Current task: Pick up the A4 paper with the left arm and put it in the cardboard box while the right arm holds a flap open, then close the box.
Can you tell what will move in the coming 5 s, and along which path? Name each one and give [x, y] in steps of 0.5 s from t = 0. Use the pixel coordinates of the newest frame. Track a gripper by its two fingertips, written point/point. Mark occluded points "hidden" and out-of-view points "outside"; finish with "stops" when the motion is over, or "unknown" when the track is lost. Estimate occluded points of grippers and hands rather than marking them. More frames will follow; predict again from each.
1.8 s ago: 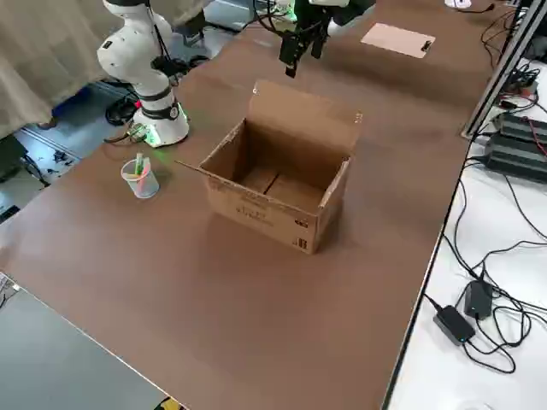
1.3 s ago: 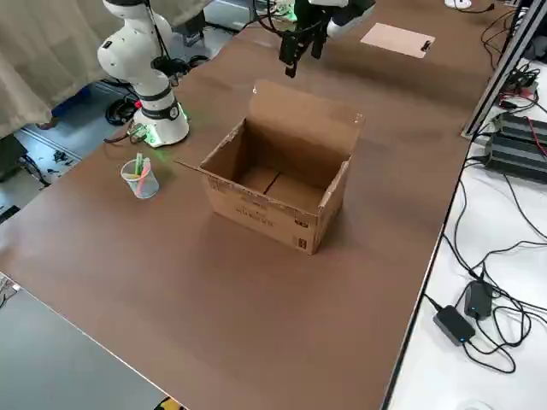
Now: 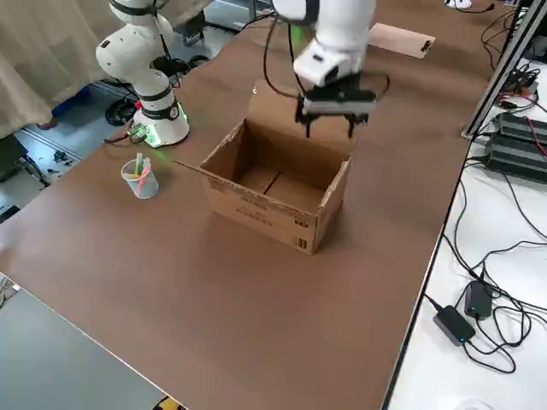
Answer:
cardboard box: [278, 176] [278, 176] [278, 176] [278, 176] [278, 176] [278, 177] [277, 172] [276, 165] [292, 143] [318, 110] [328, 95]
white A4 paper: [398, 40] [398, 40] [398, 40] [398, 40] [398, 40] [398, 40] [399, 40] [399, 39] [404, 29] [413, 14] hidden
robot's left gripper: [446, 2]/outside [447, 26]/[429, 22] [443, 37]/[425, 31] [436, 46]/[420, 39] [432, 48]/[416, 41] [431, 48]/[420, 44] [430, 47]/[423, 44] [430, 46]/[424, 44] [436, 43]/[430, 41] [447, 21]/[441, 19] outside
robot's right gripper: [310, 135]/[348, 135] [302, 166]/[340, 172] [303, 188]/[339, 196] [306, 204]/[340, 212] [303, 209]/[335, 217] [311, 216]/[324, 219] [317, 218]/[318, 219] [318, 201]/[319, 201] [331, 165]/[333, 166] [355, 128]/[356, 129] [365, 98]/[366, 98]

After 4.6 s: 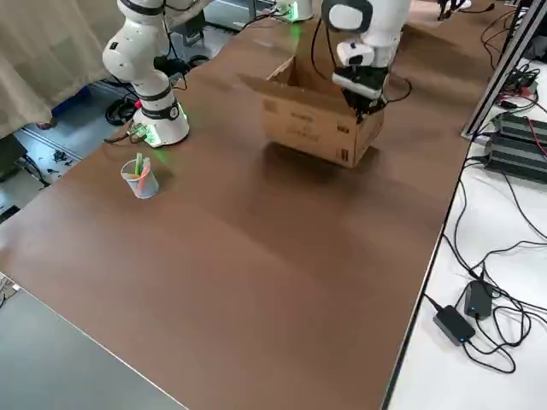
cardboard box: [323, 103] [330, 92] [336, 81] [342, 73] [344, 74] stops
robot's left gripper: [448, 16]/[442, 14] outside outside outside outside outside outside outside outside outside outside
robot's right gripper: [358, 121]/[359, 122] [366, 93]/[367, 94] [370, 85]/[371, 86] [376, 86]/[377, 87] [377, 91]/[378, 91] [376, 89]/[383, 92] [369, 76]/[391, 82] [367, 49]/[392, 56] [359, 36]/[391, 39] [346, 56]/[375, 50] [328, 86]/[355, 75]

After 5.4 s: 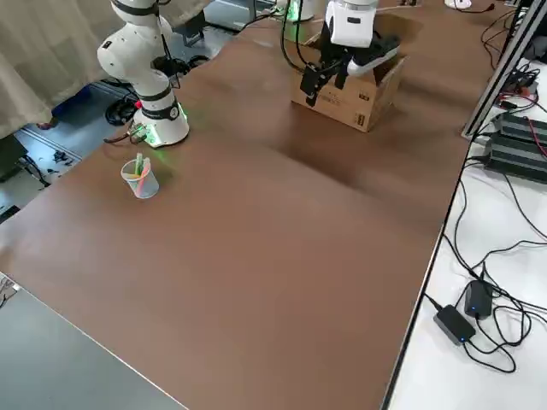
white A4 paper: [368, 12] [368, 16] [369, 19] [370, 23] hidden hidden hidden hidden hidden hidden hidden
robot's left gripper: [414, 3]/[405, 4] [412, 12]/[403, 13] [414, 10]/[404, 11] [410, 14]/[401, 15] [404, 27]/[395, 28] [396, 40]/[388, 40] [392, 47]/[384, 47] [388, 55]/[380, 54] [384, 61]/[376, 60] [388, 62]/[369, 59] [396, 34]/[374, 31]
robot's right gripper: [312, 103]/[338, 87] [310, 102]/[334, 85] [312, 100]/[337, 82] [312, 100]/[337, 82] [313, 100]/[337, 81] [313, 100]/[337, 81] [313, 100]/[337, 81] [313, 100]/[337, 81] [310, 104]/[334, 86] [309, 105]/[331, 88] [311, 97]/[323, 88]

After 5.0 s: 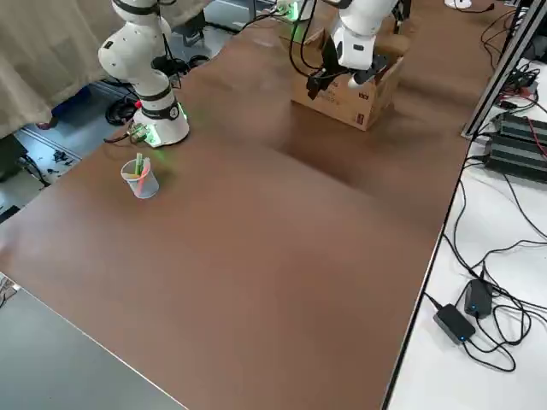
robot's left gripper: [396, 34]/[374, 31] outside [393, 17]/[393, 16] [379, 27]/[379, 27] [376, 41]/[376, 41] [372, 55]/[372, 55] [371, 59]/[371, 59] [377, 52]/[376, 52] [410, 17]/[397, 12] outside outside
robot's right gripper: [311, 97]/[323, 88] [313, 89]/[318, 86] [317, 78]/[317, 78] [324, 69]/[324, 69] [330, 60]/[330, 60] [338, 47]/[338, 47] [346, 56]/[346, 56] [346, 65]/[346, 65] [346, 66]/[346, 66] [343, 61]/[344, 61] [347, 42]/[352, 39]

